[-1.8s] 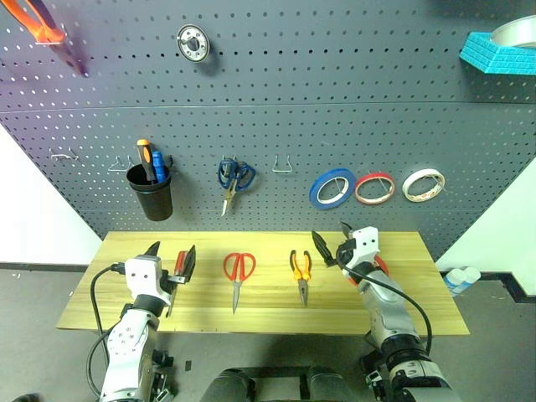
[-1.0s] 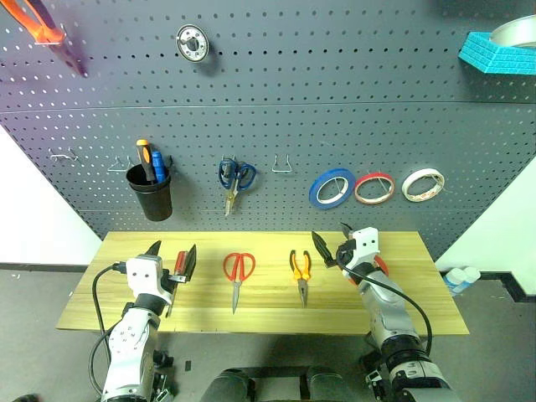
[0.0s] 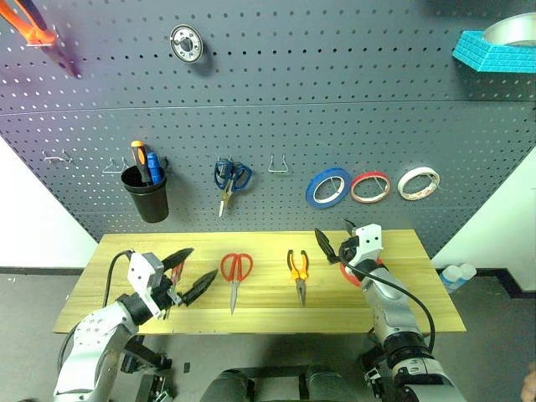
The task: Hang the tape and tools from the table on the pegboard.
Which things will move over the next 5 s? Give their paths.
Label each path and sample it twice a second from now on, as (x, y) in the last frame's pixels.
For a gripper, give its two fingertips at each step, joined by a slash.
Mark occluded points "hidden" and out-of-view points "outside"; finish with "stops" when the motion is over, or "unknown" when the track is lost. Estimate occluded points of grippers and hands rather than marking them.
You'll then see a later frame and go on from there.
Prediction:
wide red tape roll: (363, 269) (362, 268) (361, 268) (361, 267) (360, 266) (360, 266) (360, 266) (361, 264) (369, 247) (397, 237) (409, 213)
left gripper: (193, 249)/(218, 269) (207, 254)/(227, 281) (215, 248)/(234, 278) (217, 243)/(237, 271) (212, 249)/(232, 276) (207, 257)/(226, 284) (205, 260)/(225, 287) (204, 263)/(223, 290) (206, 256)/(224, 284) (209, 250)/(227, 276) (211, 246)/(229, 272)
right gripper: (315, 228)/(343, 219) (323, 233)/(350, 221) (332, 247)/(356, 234) (340, 268)/(359, 251) (342, 281)/(358, 260) (342, 286)/(357, 264) (348, 279)/(354, 269) (350, 274)/(355, 267) (354, 259)/(362, 255) (379, 240)/(388, 240) (388, 216)/(398, 217)

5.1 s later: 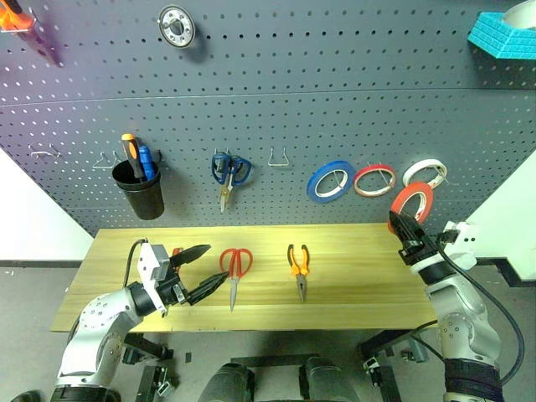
wide red tape roll: (411, 208) (393, 195) (380, 184) (375, 182) (376, 182) (384, 177) (393, 171) (397, 167) stops
orange and black pliers: (300, 271) (300, 271) (301, 271) (300, 271) (300, 270) (302, 266) (304, 261) stops
red-handled scissors: (235, 274) (235, 273) (235, 273) (234, 273) (235, 273) (236, 268) (237, 261) stops
left gripper: (211, 245)/(229, 271) (214, 241)/(234, 267) (215, 241)/(235, 267) (211, 242)/(232, 266) (196, 246)/(218, 270) (185, 251)/(209, 275) (186, 252)/(211, 277) (187, 252)/(213, 277) (187, 251)/(212, 276) (187, 252)/(212, 276) (188, 255)/(214, 280)
right gripper: (389, 211)/(400, 213) (372, 200)/(383, 200) (357, 198)/(376, 195) (344, 219)/(369, 214) (314, 236)/(340, 228) (299, 254)/(320, 240) (296, 264)/(315, 247) (291, 257)/(309, 239) (293, 256)/(306, 234) (290, 258)/(303, 238) (290, 260)/(303, 241)

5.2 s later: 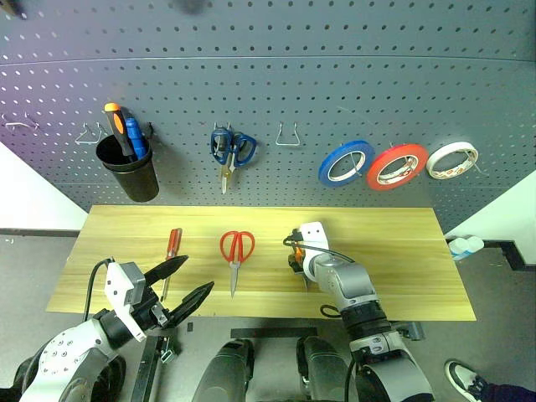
wide red tape roll: (397, 167) (397, 167) (399, 165) (399, 165) (397, 165) (394, 167) (389, 171) (384, 175) (380, 175) stops
orange and black pliers: (305, 258) (306, 257) (307, 262) (303, 255) (308, 233) (310, 213) (300, 160) (291, 107) (281, 101) (276, 96) (277, 101)
left gripper: (188, 256)/(214, 281) (189, 256)/(214, 281) (190, 253)/(215, 278) (192, 251)/(215, 276) (187, 240)/(210, 268) (185, 226)/(206, 257) (178, 218)/(201, 246) (170, 210)/(196, 235) (172, 210)/(199, 234) (175, 210)/(203, 234) (177, 214)/(204, 238)
right gripper: (290, 260)/(303, 242) (296, 259)/(304, 252) (300, 269)/(310, 262) (293, 260)/(310, 254) (298, 240)/(316, 231) (299, 221)/(317, 211) (288, 169)/(309, 162) (276, 117)/(300, 112) (266, 109)/(291, 104) (261, 103)/(286, 98) (262, 107)/(287, 102)

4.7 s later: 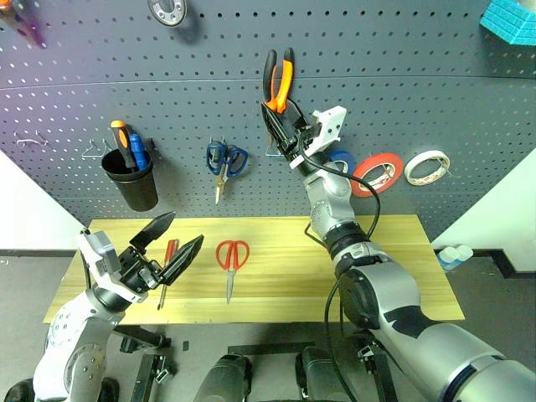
wide red tape roll: (377, 174) (377, 174) (380, 169) (382, 164) (385, 162) (387, 161) (389, 161) (387, 161) (383, 160) stops
orange and black pliers: (276, 97) (278, 104) (279, 113) (280, 121) (281, 124) (280, 123) (281, 122) (279, 123) (276, 123) stops
left gripper: (176, 212)/(204, 235) (177, 216)/(204, 240) (177, 221)/(204, 245) (177, 222)/(204, 246) (178, 221)/(205, 245) (179, 219)/(205, 243) (183, 215)/(208, 240) (198, 212)/(222, 233) (200, 236)/(228, 251) (209, 258)/(243, 263) (208, 262)/(240, 265)
right gripper: (261, 103)/(286, 98) (262, 110)/(288, 104) (264, 121)/(289, 114) (260, 133)/(291, 122) (258, 130)/(296, 115) (268, 109)/(307, 93) (285, 97)/(326, 82) (320, 180)/(338, 155) (324, 226)/(332, 192) (318, 243)/(323, 205) (317, 239)/(323, 203)

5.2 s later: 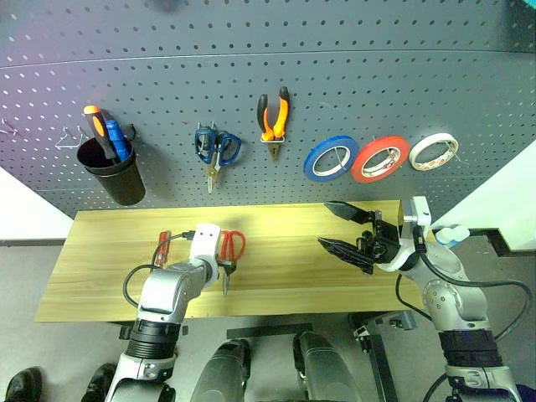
red-handled scissors: (228, 257) (228, 257) (228, 257) (228, 258) (228, 259) (229, 249) (220, 234) (218, 219) (198, 186) (199, 178) (219, 167)
left gripper: (205, 264)/(235, 266) (209, 267)/(240, 270) (211, 267)/(238, 270) (217, 267)/(234, 268) (222, 267)/(229, 268) (222, 259)/(229, 260) (214, 243)/(221, 245) (210, 224)/(219, 229) (190, 194)/(204, 201) (191, 187)/(206, 194) (214, 178)/(227, 186)
right gripper: (317, 238)/(323, 203) (323, 262)/(323, 219) (318, 255)/(321, 213) (318, 250)/(322, 208) (317, 245)/(323, 203) (322, 247)/(325, 206) (324, 250)/(327, 209) (330, 253)/(329, 213) (327, 245)/(327, 203) (323, 232)/(326, 191) (322, 238)/(323, 196)

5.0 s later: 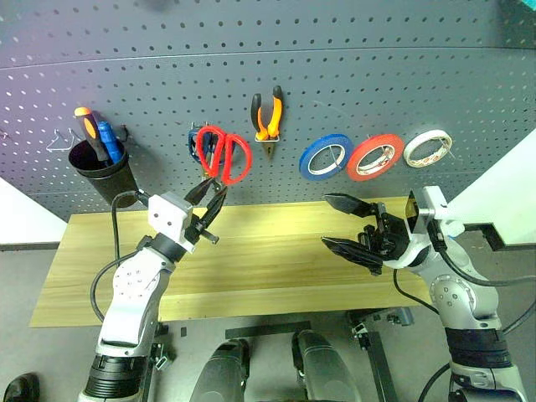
red-handled scissors: (219, 167) (210, 165) (209, 167) (207, 171) (204, 176) (205, 173) (206, 168) (206, 168) (212, 168) stops
left gripper: (214, 178)/(227, 186) (203, 175)/(218, 182) (202, 178)/(217, 184) (199, 182)/(213, 188) (196, 186)/(209, 192) (192, 192)/(214, 202) (185, 201)/(219, 215) (148, 231)/(184, 238) (126, 253)/(163, 255) (132, 249)/(168, 249) (138, 250)/(173, 250)
right gripper: (322, 238)/(323, 196) (320, 242)/(322, 201) (321, 241)/(323, 201) (321, 240)/(323, 200) (322, 239)/(324, 199) (323, 241)/(324, 201) (324, 244)/(325, 203) (307, 267)/(302, 222) (299, 279)/(297, 236) (303, 281)/(303, 241) (304, 281)/(306, 241)

